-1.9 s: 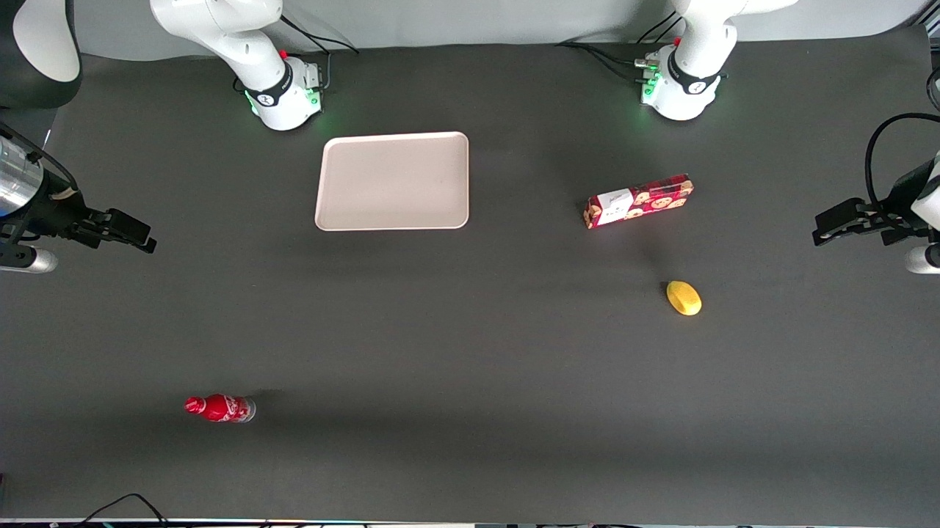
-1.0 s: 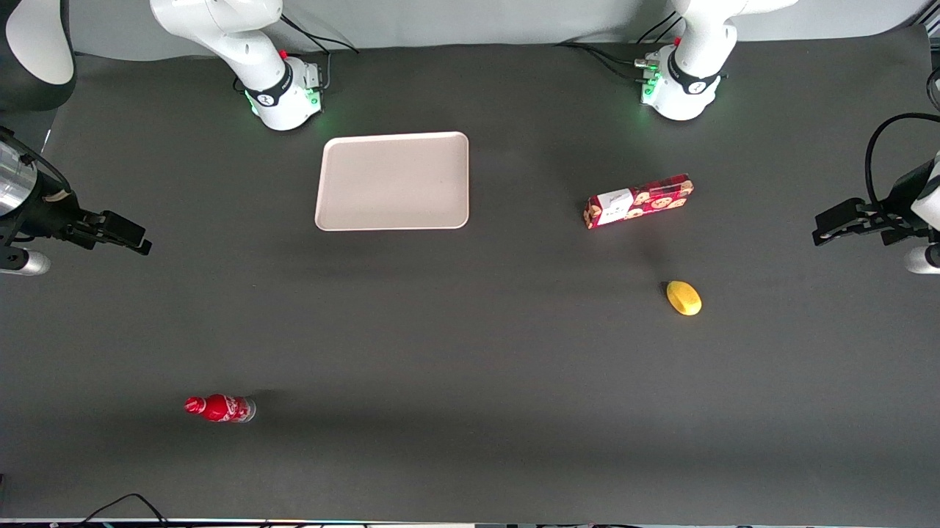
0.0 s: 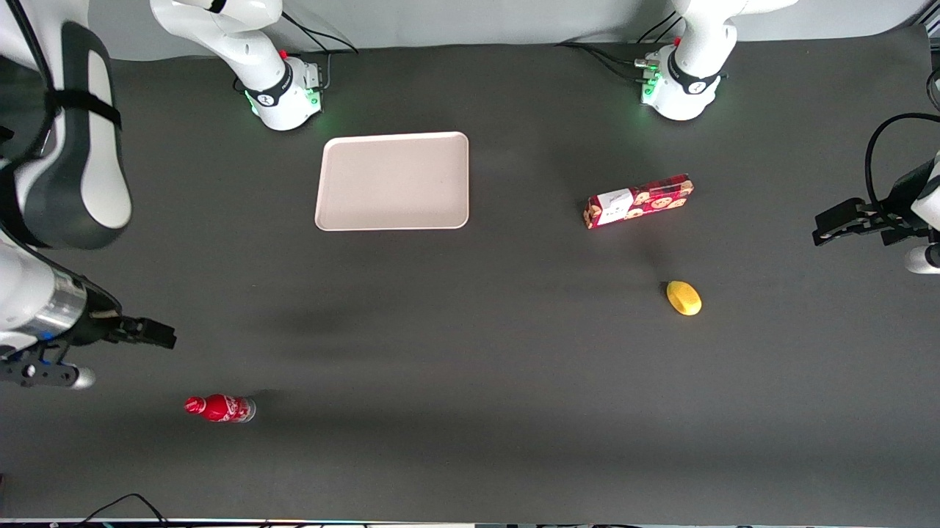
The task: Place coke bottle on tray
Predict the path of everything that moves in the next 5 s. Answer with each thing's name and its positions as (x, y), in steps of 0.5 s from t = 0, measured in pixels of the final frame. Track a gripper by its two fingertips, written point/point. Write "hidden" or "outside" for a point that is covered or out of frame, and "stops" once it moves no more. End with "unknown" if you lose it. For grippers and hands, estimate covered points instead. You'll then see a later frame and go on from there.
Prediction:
red coke bottle: (223, 408) (223, 408) (223, 408) (223, 408) (223, 408) (222, 408) (220, 403) (215, 391) (172, 335) (202, 288) (238, 241)
gripper: (122, 338)/(172, 344) (157, 389)/(204, 393) (176, 400)/(219, 405) (180, 403)/(221, 408) (183, 408)/(217, 412) (188, 411)/(216, 413) (194, 413)/(210, 414) (187, 400)/(203, 401) (122, 337)/(141, 339) (108, 277)/(127, 280) (201, 242)/(217, 247)

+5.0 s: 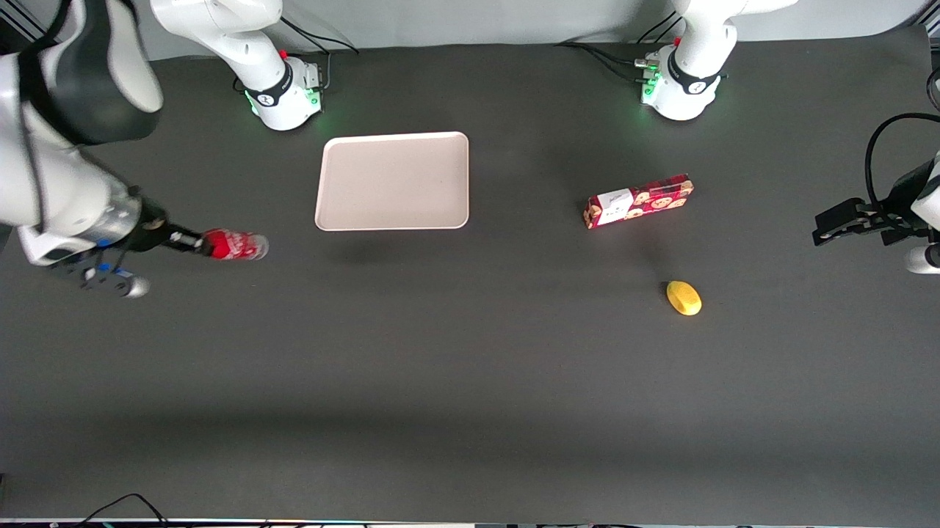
red coke bottle: (231, 245) (294, 201) (320, 200) (324, 202) (327, 206) (330, 207) (331, 203) stops
gripper: (192, 247)/(209, 252) (275, 188)/(290, 194) (292, 189)/(304, 196) (301, 192)/(312, 199) (304, 199)/(314, 206) (295, 201)/(314, 215) (267, 207)/(295, 232) (198, 250)/(230, 278) (158, 275)/(196, 295) (119, 243)/(159, 261) (84, 228)/(135, 233)

